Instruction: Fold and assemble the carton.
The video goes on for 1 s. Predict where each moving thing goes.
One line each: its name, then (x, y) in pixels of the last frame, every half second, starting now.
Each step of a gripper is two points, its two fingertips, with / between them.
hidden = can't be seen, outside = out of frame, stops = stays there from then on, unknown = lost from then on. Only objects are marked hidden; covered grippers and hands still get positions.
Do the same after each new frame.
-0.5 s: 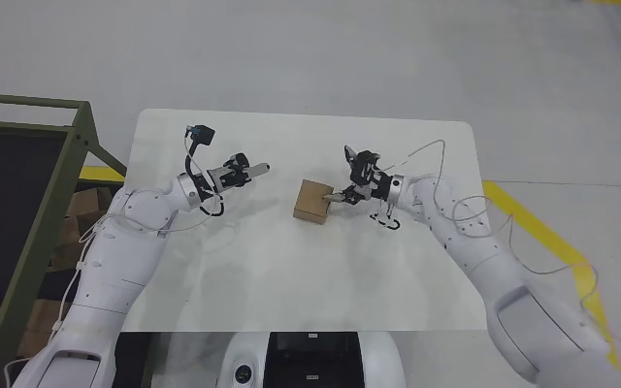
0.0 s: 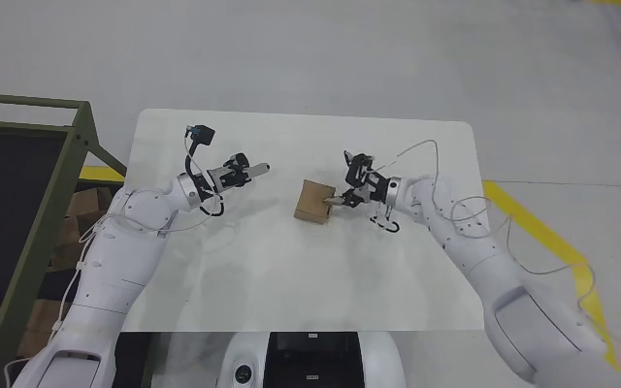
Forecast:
robot's right gripper: (323, 204)/(340, 158) (332, 182)/(355, 133) (399, 143)/(444, 113)

